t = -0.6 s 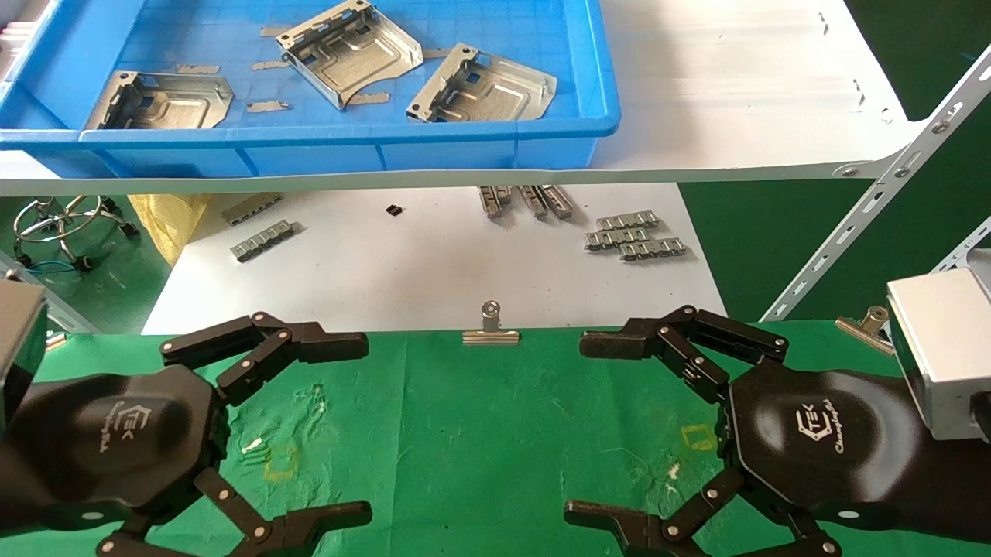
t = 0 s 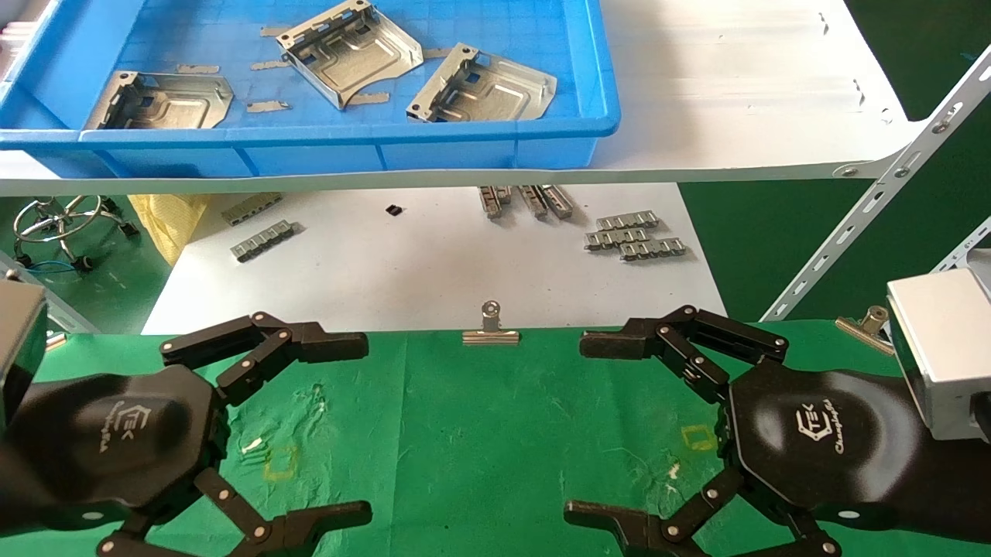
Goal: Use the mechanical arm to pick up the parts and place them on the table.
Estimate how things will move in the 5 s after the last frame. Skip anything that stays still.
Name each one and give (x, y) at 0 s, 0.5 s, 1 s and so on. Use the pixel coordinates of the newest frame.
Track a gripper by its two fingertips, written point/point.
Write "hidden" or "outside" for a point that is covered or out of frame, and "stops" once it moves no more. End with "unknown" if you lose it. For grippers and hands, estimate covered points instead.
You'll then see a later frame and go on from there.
robot's left gripper: (366, 492)/(362, 353) (366, 492)/(362, 353) (366, 492)/(362, 353) (366, 492)/(362, 353) (366, 492)/(362, 353) (366, 492)/(362, 353) (366, 492)/(362, 353) (367, 490)/(363, 352) (392, 320)/(369, 222) (391, 22)/outside outside
robot's right gripper: (578, 517)/(581, 348) (578, 517)/(581, 348) (578, 517)/(581, 348) (578, 517)/(581, 348) (578, 516)/(581, 348) (571, 505)/(575, 355) (555, 471)/(559, 378) (548, 436)/(550, 407) stops

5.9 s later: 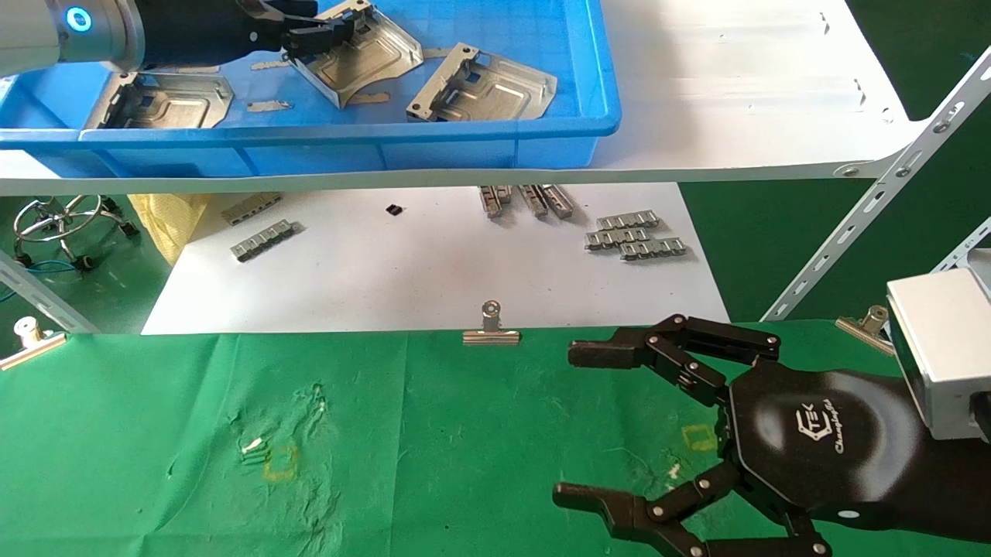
stamped silver metal bracket: (352, 53) (357, 23) (375, 32) (370, 195) (290, 398) (282, 445) (288, 461) stops
robot's left gripper: (351, 18)/outside outside outside (364, 131)/(360, 118) (309, 352)/(309, 340) (301, 408)/(302, 397) (309, 401)/(310, 380) (302, 346)/(287, 305) (306, 352)/(284, 290) (323, 355)/(301, 282) (339, 374)/(321, 287)
robot's right gripper: (561, 485)/(565, 368) (575, 511)/(578, 351) stops

